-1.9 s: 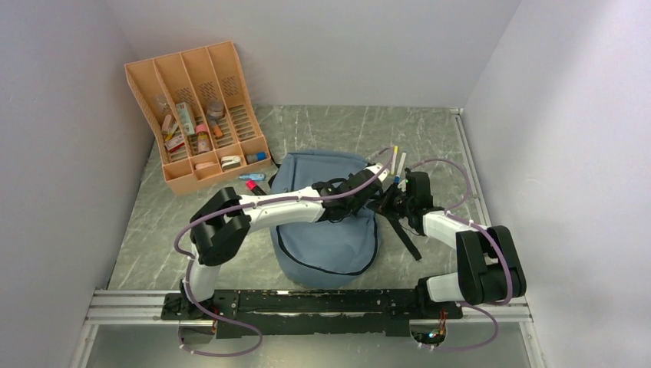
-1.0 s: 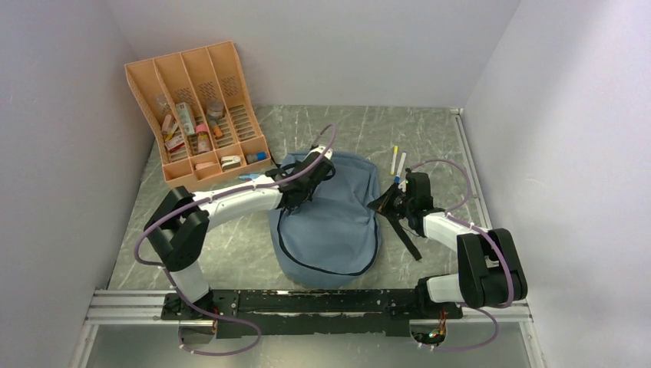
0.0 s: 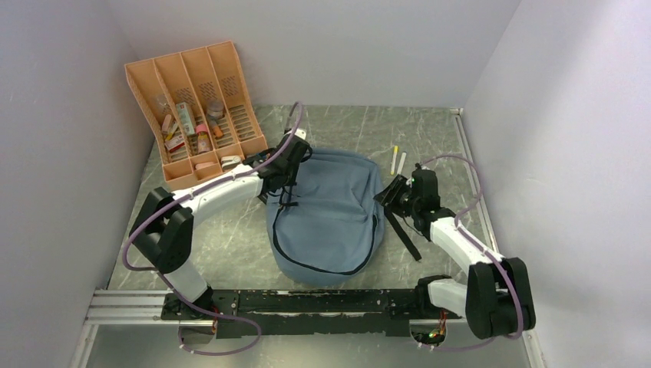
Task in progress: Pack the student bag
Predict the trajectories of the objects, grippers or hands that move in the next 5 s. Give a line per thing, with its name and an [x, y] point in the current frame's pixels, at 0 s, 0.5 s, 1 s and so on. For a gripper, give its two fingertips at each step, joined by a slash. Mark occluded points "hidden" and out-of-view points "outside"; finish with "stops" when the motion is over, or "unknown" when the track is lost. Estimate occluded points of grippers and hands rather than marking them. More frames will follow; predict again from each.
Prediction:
blue-grey backpack: [325, 217] [325, 217] [325, 217] [325, 217] [325, 217] [326, 216] [326, 216] [327, 215] [331, 210] [341, 195] [337, 190]
robot's left gripper: [284, 174]/[290, 175] [280, 161]/[293, 164] [267, 160]/[281, 161] stops
robot's right gripper: [376, 197]/[384, 202] [385, 172]/[396, 177] [333, 170]/[345, 167] [325, 188]/[335, 177] [322, 207]/[330, 192] [324, 210]/[330, 194] [330, 194]/[331, 191] [330, 176]/[331, 176] [340, 154]/[340, 153] [347, 138]/[347, 138] [327, 136]/[328, 135]

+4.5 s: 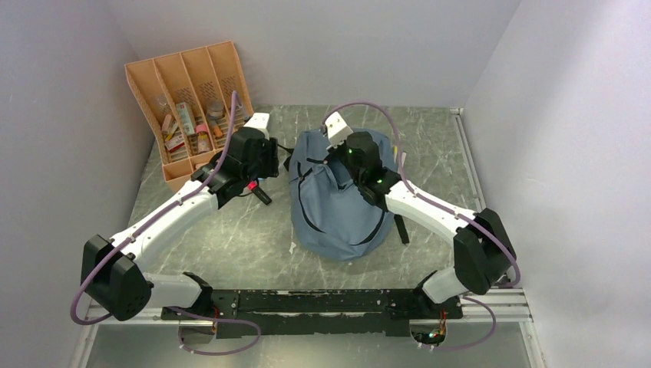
black highlighter with pink cap: [259, 193] [259, 193] [259, 193] [259, 193] [259, 193] [259, 193] [259, 193] [256, 191] [258, 188] [285, 182] [311, 177]
robot's left gripper: [263, 161]/[278, 162] [263, 160]/[277, 162] [263, 160]/[277, 162] [265, 164]/[280, 165] [245, 191]/[260, 186] [249, 197]/[263, 189] [250, 195]/[261, 188] [251, 196]/[257, 192] [252, 184]/[258, 181] [292, 181]/[297, 179] [324, 192]/[329, 191]
robot's right gripper: [346, 138]/[346, 138] [327, 136]/[327, 135] [328, 143]/[329, 143] [333, 148]/[334, 147] [334, 151]/[334, 151] [333, 157]/[334, 156] [334, 159]/[335, 158] [334, 159]/[335, 158] [334, 159]/[334, 159] [339, 156]/[339, 156] [342, 156]/[343, 156]

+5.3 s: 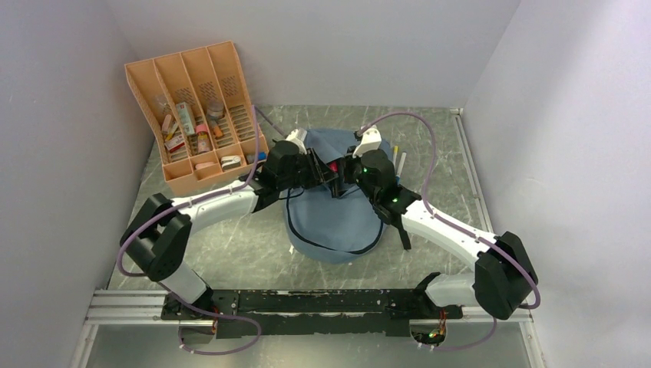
robot's left gripper: [332, 177]/[337, 176] [338, 173]/[342, 170] [340, 175]/[350, 168] [333, 178]/[345, 172] [326, 181]/[336, 178] [326, 194]/[334, 191] [327, 199]/[335, 197] [331, 198]/[335, 197] [339, 187]/[343, 186] [333, 187]/[341, 186] [309, 189]/[317, 189]

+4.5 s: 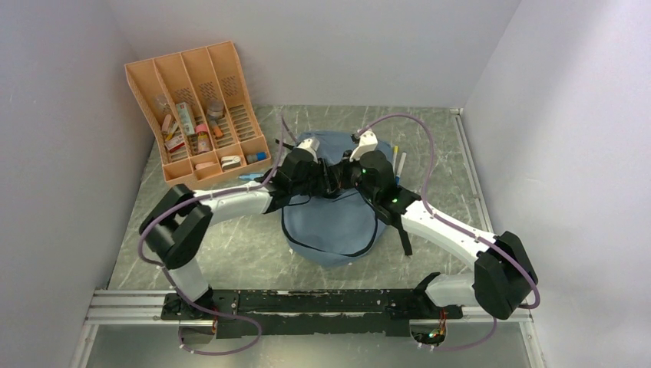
short light-blue pen: [252, 177] hidden hidden hidden hidden [255, 180] [255, 181] [251, 184] [247, 189] [246, 188] [246, 195]
robot's left gripper: [332, 187]/[340, 186] [306, 189]/[314, 188] [255, 185]/[269, 177] [254, 179]/[267, 168] [252, 185]/[263, 172] [251, 181]/[261, 168] [251, 181]/[258, 171] [248, 188]/[254, 181] [241, 198]/[249, 192] [242, 192]/[248, 189] [243, 197]/[249, 195]

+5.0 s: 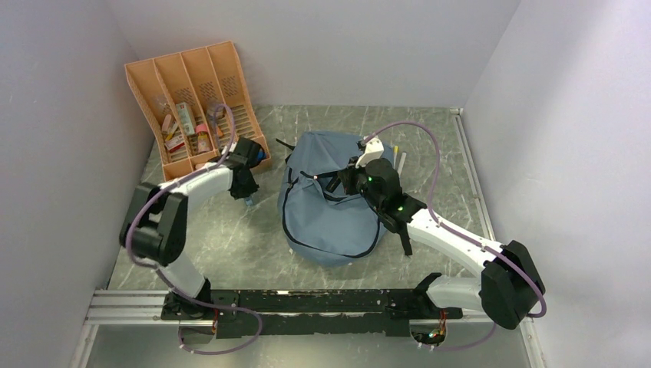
blue-grey backpack: [336, 198] [336, 198] [336, 198] [338, 199] [338, 199] [338, 199] [337, 199] [335, 200] [328, 200] [321, 201] [318, 201]
short light-blue pen: [246, 195] [271, 178] [315, 186] [337, 183] [342, 180] hidden hidden hidden hidden hidden [311, 181]
robot's left gripper: [243, 195]/[249, 193] [261, 173]/[266, 172] [320, 190]/[324, 191] [337, 189]/[342, 189] [342, 176]/[347, 176] [346, 172]/[355, 172] [339, 178]/[347, 177] [314, 194]/[320, 194] [298, 213]/[303, 213] [296, 213]/[302, 213] [277, 175]/[293, 178]
robot's right gripper: [339, 171]/[340, 171] [342, 167]/[343, 167] [344, 162]/[345, 162] [346, 161]/[347, 161] [344, 164]/[345, 164] [346, 163]/[346, 163] [345, 163]/[345, 163] [330, 160]/[330, 160] [299, 159]/[300, 159] [292, 163]/[293, 163] [306, 164]/[307, 163]

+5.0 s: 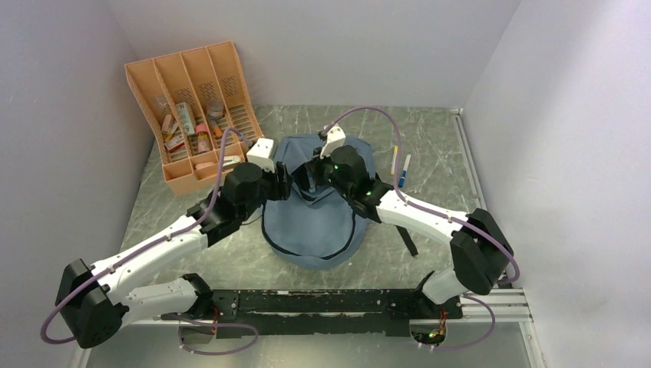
white marker with blue cap: [404, 171] [404, 171] [404, 171] [404, 171] [404, 171] [404, 171] [404, 171] [404, 171] [403, 168] [394, 152] [342, 181]
robot's left gripper: [276, 173]/[292, 177] [276, 161]/[289, 173] [298, 164]/[305, 178] [305, 158]/[311, 170] [311, 162]/[311, 162] stops
robot's right gripper: [306, 164]/[307, 163] [310, 163]/[310, 163] [315, 166]/[316, 165] [312, 167]/[313, 166] [312, 168]/[315, 163] [340, 147]/[350, 144] [398, 161]/[407, 165] [403, 164]/[411, 168] [406, 169]/[409, 170] [398, 151]/[401, 152] [338, 180]/[341, 179]

